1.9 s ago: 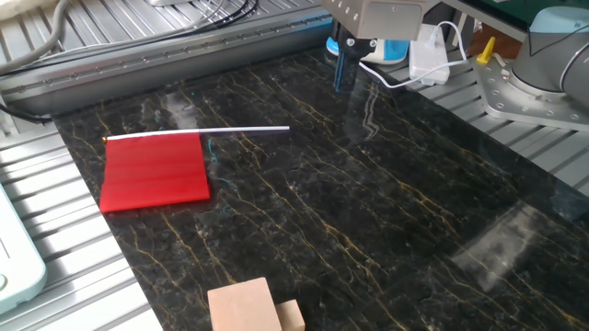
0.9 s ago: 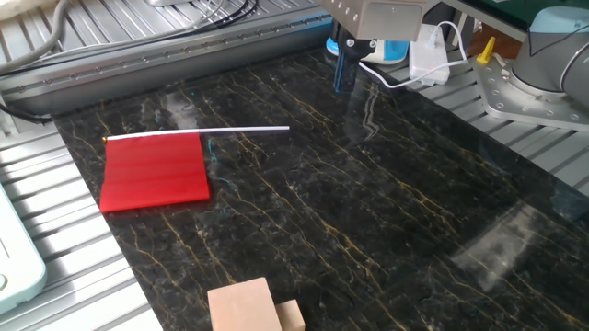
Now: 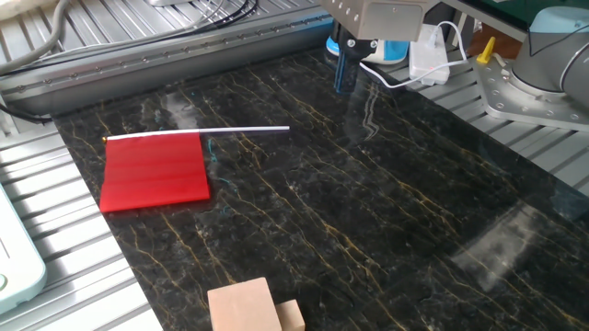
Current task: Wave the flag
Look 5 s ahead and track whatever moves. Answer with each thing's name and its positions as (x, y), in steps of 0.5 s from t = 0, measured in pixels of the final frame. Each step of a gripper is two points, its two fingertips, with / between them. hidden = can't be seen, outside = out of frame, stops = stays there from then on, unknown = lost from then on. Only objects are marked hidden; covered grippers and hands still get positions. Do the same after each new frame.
gripper: (348, 80)/(346, 78) (349, 81)/(347, 79) (349, 82)/(347, 79) (349, 82)/(347, 79) (352, 83)/(350, 81) (355, 80)/(353, 77) (358, 74)/(355, 72) (348, 61)/(345, 58) (347, 60)/(345, 57) (351, 67)/(348, 64) (359, 62)/(356, 59)

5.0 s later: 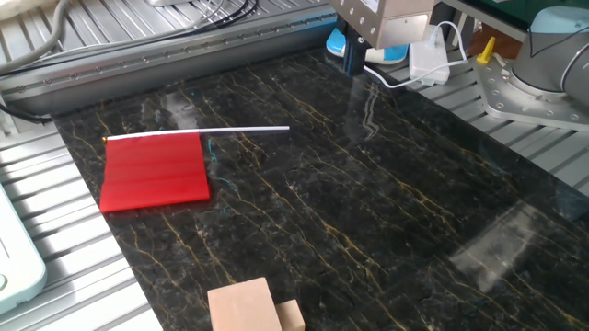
gripper: (358, 62)/(355, 59) (362, 63)/(359, 60) (360, 68)/(357, 65) (356, 70)/(353, 67) (358, 70)/(355, 67) (354, 70)/(351, 67) (306, 58)/(304, 55) (252, 73)/(251, 70) (227, 103)/(226, 100) (232, 100)/(230, 96) (240, 96)/(238, 93)

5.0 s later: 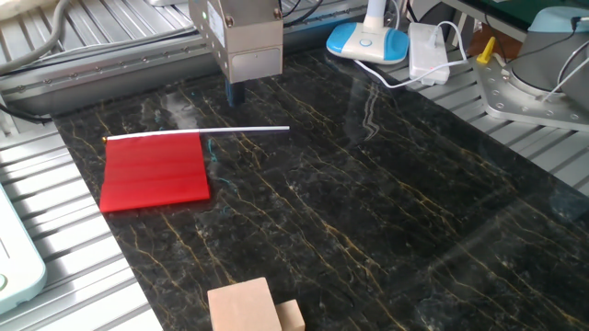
gripper: (240, 96)/(238, 93) (231, 103)/(229, 100) (224, 105)/(222, 102) (223, 107)/(221, 104) (213, 116)/(211, 113) (170, 147)/(169, 144) (178, 136)/(177, 133) (205, 123)/(204, 120) (219, 125)/(218, 122) stops

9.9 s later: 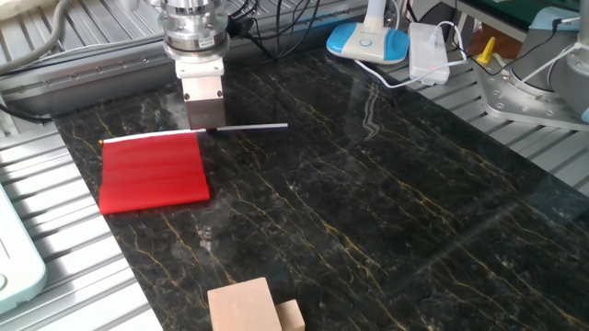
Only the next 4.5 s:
red flag with white pole: (156, 170) (155, 169) (155, 165) (161, 163) (176, 165) (197, 160) (222, 163) (247, 171) (251, 175) (248, 178)
gripper: (219, 130)/(219, 127) (215, 123)/(215, 120) (209, 112)/(209, 109) (207, 97)/(207, 94) (208, 88)/(208, 85) (205, 75)/(203, 72) (220, 75)/(218, 72) (243, 80)/(242, 77) (252, 92)/(250, 88) (243, 98)/(241, 95)

